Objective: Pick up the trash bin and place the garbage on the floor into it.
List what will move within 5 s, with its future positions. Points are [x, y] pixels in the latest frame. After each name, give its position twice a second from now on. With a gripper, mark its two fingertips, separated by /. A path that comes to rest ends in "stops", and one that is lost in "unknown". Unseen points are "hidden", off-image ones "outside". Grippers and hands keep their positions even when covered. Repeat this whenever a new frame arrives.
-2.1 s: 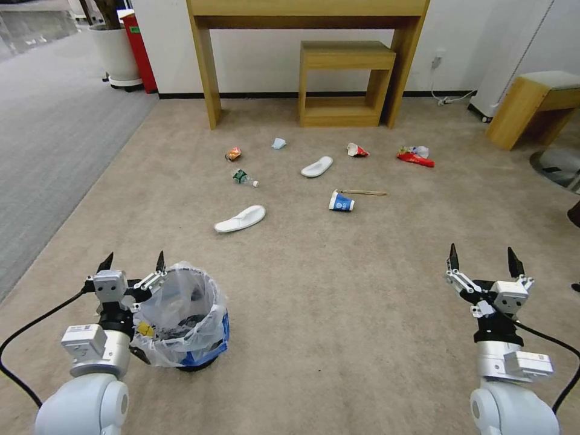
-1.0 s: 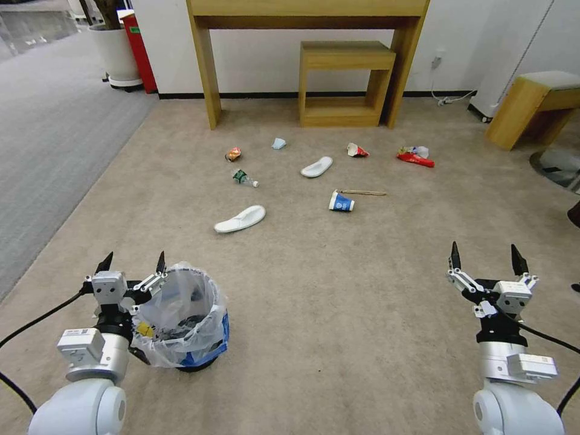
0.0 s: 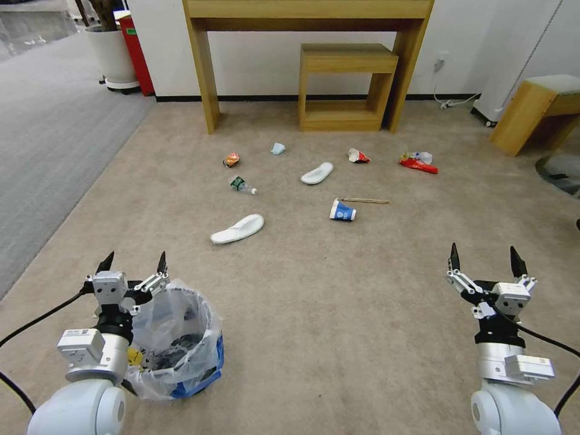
trash bin with plastic liner: [172, 340] [171, 343] [184, 344] [203, 344] [203, 344] [203, 344] [203, 344] [202, 345] [203, 345] [207, 344] [212, 342]
white slipper: [237, 230] [238, 231] [247, 231] [259, 231] stops
plastic bottle with green label: [243, 187] [243, 188] [250, 187] [261, 187] stops
robot's left gripper: [114, 258]/[166, 257] [113, 258]/[165, 257] [115, 259]/[166, 258] [119, 264]/[168, 263] [132, 277]/[177, 272] [144, 312]/[185, 305] [149, 330]/[188, 322] [151, 334]/[189, 327] [151, 335]/[189, 328] [156, 338]/[191, 330] [167, 332]/[182, 329]
robot's right gripper: [512, 250]/[454, 246] [512, 250]/[453, 247] [510, 251]/[452, 247] [506, 252]/[449, 249] [506, 252]/[450, 249] [503, 252]/[447, 249] [500, 252]/[444, 249] [498, 254]/[443, 251] [493, 254]/[439, 252] stops

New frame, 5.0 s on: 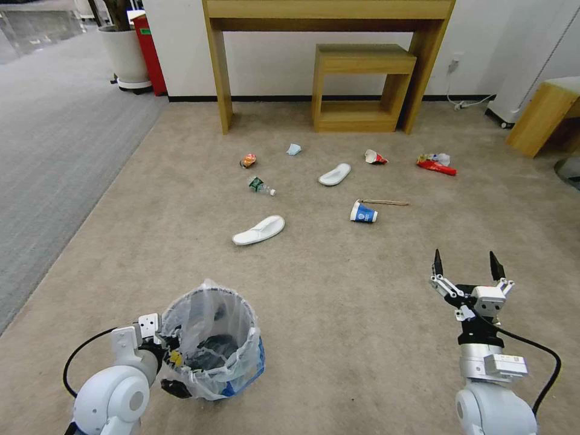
trash bin with plastic liner: [212, 342] [212, 341] [196, 318] [177, 292] [162, 284] [149, 285] stops
white slipper: [259, 231] [259, 231] [259, 231] [259, 231] [261, 231] [263, 231] [290, 231] [313, 232] [315, 234] [318, 255] [323, 304]
plastic bottle with green label: [261, 187] [261, 187] [261, 187] [261, 187] [262, 187] [264, 187] [287, 187] [306, 187] [308, 189] [311, 204] [315, 235]
robot's left gripper: [168, 332]/[181, 329] [173, 327]/[173, 326] [170, 303]/[171, 303] [139, 280]/[140, 280] [106, 286]/[107, 286] [96, 288]/[97, 288] [100, 289]/[100, 289] stops
robot's right gripper: [491, 255]/[437, 252] [491, 255]/[437, 252] [497, 252]/[441, 250] [499, 250]/[444, 247] [502, 248]/[446, 245] stops

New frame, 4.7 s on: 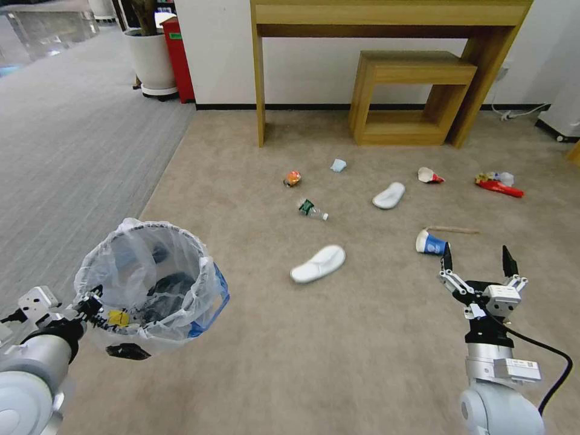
white slipper: [319, 265] [324, 324] [327, 359] [329, 387] stops
plastic bottle with green label: [312, 210] [316, 247] [318, 271] [319, 289] stops
robot's right gripper: [505, 249]/[447, 245] [506, 247]/[448, 244] [505, 252]/[448, 247] [487, 277]/[439, 264] [399, 331]/[367, 310] [348, 363]/[319, 342] [346, 365]/[317, 345] [358, 362]/[328, 343] [366, 371]/[335, 354] [359, 381]/[336, 370] [349, 383]/[344, 380]

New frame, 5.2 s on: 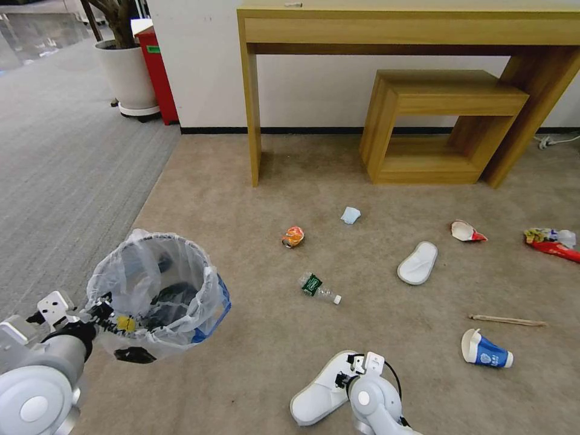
trash bin with plastic liner: [159, 295] [162, 296] [184, 301] [230, 320] [262, 336] [272, 340] [275, 341] [279, 342] [274, 335] [225, 314] [183, 297]
white slipper: [328, 388] [331, 364] [366, 263] [328, 224] [290, 238] [275, 262] [276, 282] [276, 300] [264, 332] [215, 314] [174, 297]
robot's left gripper: [110, 296]/[111, 296] [114, 296]/[115, 296] [137, 295]/[137, 294] [190, 309]/[190, 309] [224, 322]/[225, 322] [229, 324]/[230, 323] [232, 322]/[232, 322] [236, 321]/[237, 321] [237, 320]/[238, 319] [179, 303]/[179, 303] [133, 292]/[134, 291]
robot's right gripper: [344, 378]/[344, 378] [345, 350]/[345, 350] [376, 262]/[376, 262] [339, 229]/[339, 229] [301, 240]/[301, 240] [287, 271]/[287, 272] [292, 275]/[292, 276] [294, 268]/[289, 287] [304, 259]/[290, 305] [414, 207]/[374, 218] [471, 226]/[423, 229]

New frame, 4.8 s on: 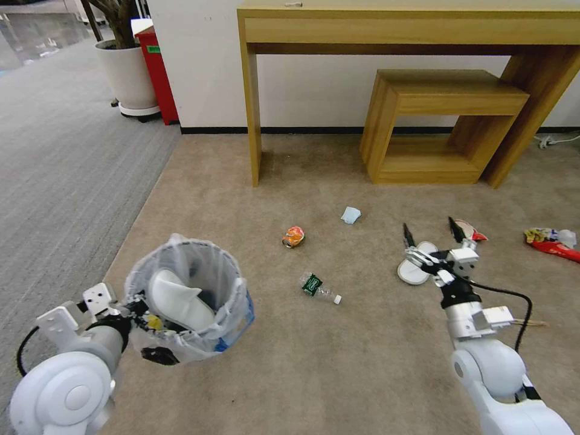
trash bin with plastic liner: [189, 300] [172, 293] [172, 292] [177, 292] [180, 292] [181, 293] [181, 293] [182, 293] [184, 295] stops
white slipper: [179, 300] [165, 294] [166, 293] [170, 293] [174, 293] [175, 294] [175, 294] [175, 294] [177, 296] stops
plastic bottle with green label: [319, 289] [319, 289] [319, 292] [324, 333] [327, 364] [329, 374] stops
robot's left gripper: [140, 293]/[141, 293] [123, 290]/[124, 289] [124, 289]/[125, 288] [131, 289]/[131, 288] [132, 289]/[132, 289] [132, 290]/[133, 290] [132, 290]/[132, 289] [133, 290]/[134, 290] [134, 292]/[135, 292] stops
robot's right gripper: [456, 222]/[410, 227] [481, 234]/[431, 234] [462, 238]/[415, 240] [461, 236]/[415, 238] [456, 237]/[409, 239] [418, 251]/[379, 259] [369, 305]/[346, 328] [358, 328]/[337, 352] [346, 333]/[329, 361] [334, 345]/[323, 379] [336, 357]/[327, 392]

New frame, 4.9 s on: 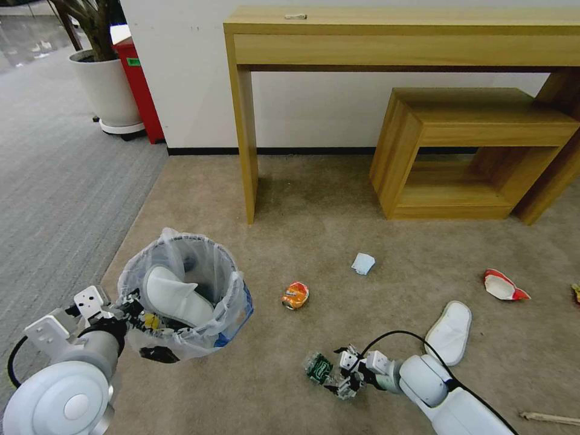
plastic bottle with green label: [329, 374] [329, 371] [328, 367] [328, 366] [328, 367] [328, 367] [328, 365] [329, 362] [329, 361] [328, 360] [329, 334]
robot's right gripper: [336, 355]/[327, 389] [334, 366]/[328, 391] [331, 368]/[328, 377] [329, 356]/[328, 361] [330, 355]/[326, 365] [345, 359]/[331, 384] [357, 357]/[337, 382] [335, 355]/[317, 382] [339, 361]/[325, 381] [335, 365]/[328, 376] [333, 359]/[330, 364]

